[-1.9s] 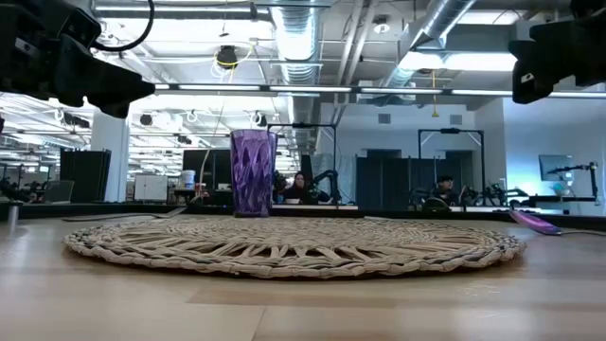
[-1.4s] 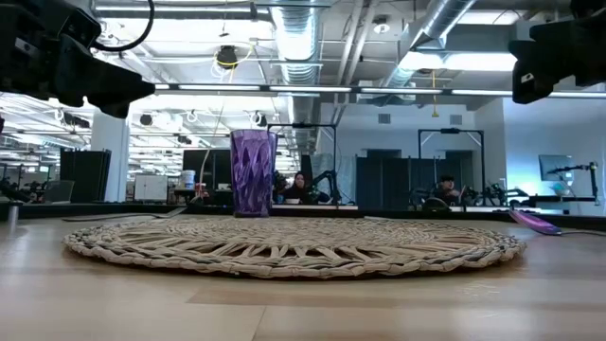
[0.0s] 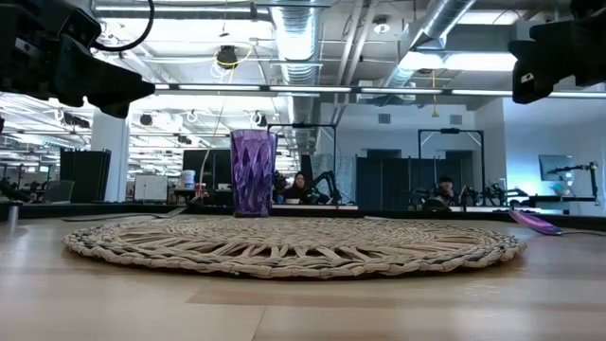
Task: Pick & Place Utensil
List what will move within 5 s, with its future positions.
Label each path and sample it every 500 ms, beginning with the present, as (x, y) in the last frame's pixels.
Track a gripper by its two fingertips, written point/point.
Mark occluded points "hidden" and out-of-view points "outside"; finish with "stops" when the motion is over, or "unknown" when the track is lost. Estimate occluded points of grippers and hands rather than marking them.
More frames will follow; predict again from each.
robot's left gripper: (154, 90)/(142, 82) (154, 90)/(142, 82) (154, 90)/(142, 82) (155, 84)/(143, 76) (160, 38)/(150, 26) (174, 21)/(166, 10) (216, 16)/(212, 9) (220, 26)/(218, 23) (221, 18)/(220, 19) (223, 23)/(223, 24) (223, 26)/(223, 24)
robot's right gripper: (532, 33)/(513, 45) (532, 33)/(513, 46) (532, 33)/(513, 45) (532, 33)/(513, 45) (532, 27)/(513, 40) outside outside (492, 39)/(485, 59) outside outside outside

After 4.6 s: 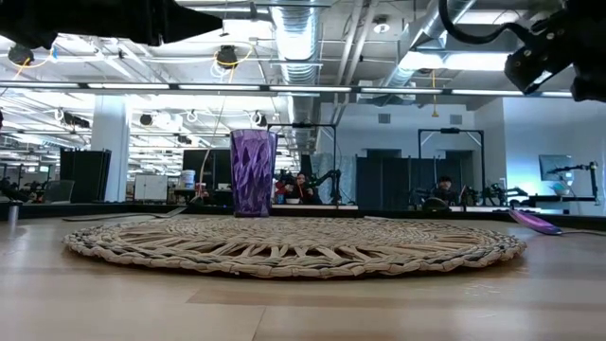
pink bowl: hidden hidden (601, 186) (544, 90) (386, 61) (329, 107) (312, 162) (324, 159) (322, 167) (314, 178) (314, 178)
robot's left gripper: (223, 23)/(223, 23) (223, 26)/(223, 24) (223, 27)/(223, 24) (223, 27)/(223, 24) (223, 26)/(223, 23) (223, 25)/(223, 22) (223, 24)/(223, 21) (222, 21)/(223, 18) (222, 18)/(222, 14) (222, 14)/(222, 9) (222, 14)/(222, 8)
robot's right gripper: outside outside outside (594, 117)/(594, 117) (381, 104)/(381, 105) (346, 138)/(346, 139) (353, 184)/(353, 184) (359, 186)/(360, 187) (350, 178)/(355, 185) (334, 143)/(338, 152) (335, 104)/(333, 113)

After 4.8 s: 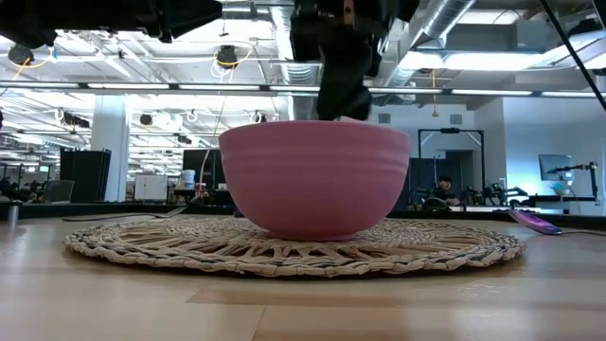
iridescent spoon: (566, 228) (566, 228) (566, 228) (566, 228) (567, 228) (569, 228) (560, 220) (512, 181) (456, 60) (414, 50) (387, 77)
robot's left gripper: (222, 13)/(222, 8) (222, 21)/(222, 15) outside (213, 1)/outside (213, 1)/outside (213, 1)/outside (213, 1)/outside outside outside stops
robot's right gripper: (322, 108)/(322, 118) (382, 123)/(380, 128) (433, 123)/(433, 126) (557, 192)/(563, 193) (572, 218)/(580, 217) (603, 242)/outside (603, 243)/(604, 242) (551, 203)/(552, 203) (410, 35)/(410, 36) (386, 48)/(387, 51) (356, 99)/(358, 103)

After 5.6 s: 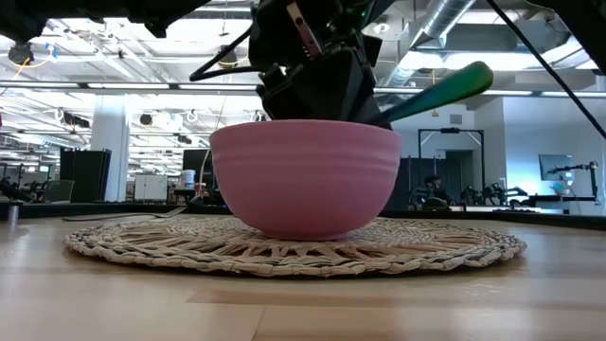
robot's left gripper: outside outside outside outside (212, 19)/(213, 13) (185, 79)/(193, 81) (205, 84)/(208, 81) (190, 138)/(193, 137) (163, 184)/(167, 186) (149, 206)/(157, 210) (133, 213)/(142, 215)
robot's right gripper: (332, 134)/(334, 138) (325, 133)/(329, 140) (317, 138)/(321, 146) (311, 115)/(313, 120) (325, 93)/(325, 96) (351, 69)/(351, 70) (361, 58)/(361, 59) (367, 84)/(367, 84) (364, 79)/(365, 79) stops

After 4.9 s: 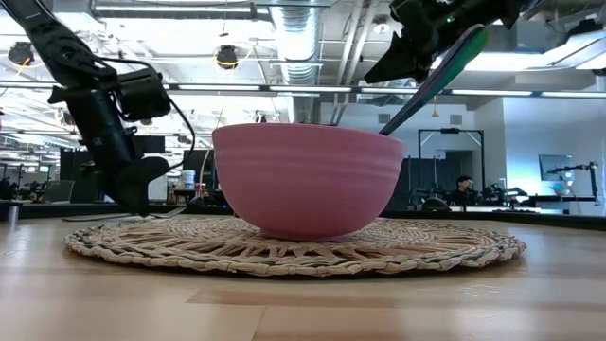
metal fork: (126, 215) (126, 215) (139, 192) (175, 108) (231, 56) (248, 61) (243, 106) (233, 137) (227, 145) stops
robot's left gripper: (136, 211)/(145, 214) (135, 217)/(138, 218) (161, 193)/(161, 193) (195, 110)/(195, 110) (258, 52)/(257, 51) (274, 71)/(274, 69) (256, 142)/(257, 140) (256, 147)/(263, 138) (258, 147)/(265, 137) (275, 100)/(278, 94) (281, 32)/(281, 29)

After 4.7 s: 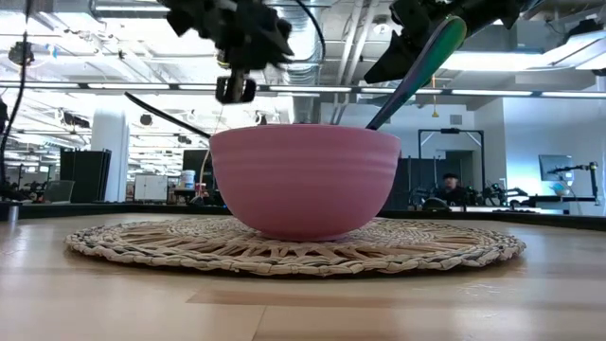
purple cup: hidden hidden hidden hidden hidden hidden hidden hidden (256, 151) (247, 152) (242, 155)
robot's left gripper: (287, 63)/(288, 59) (278, 30)/(279, 27) (271, 70)/(272, 61) (264, 93)/(265, 87) (249, 124)/(250, 121) (251, 124)/(251, 122) (246, 135)/(247, 135) (247, 134)/(247, 134) (256, 106)/(256, 106) (246, 98)/(246, 98) (242, 97)/(241, 95)

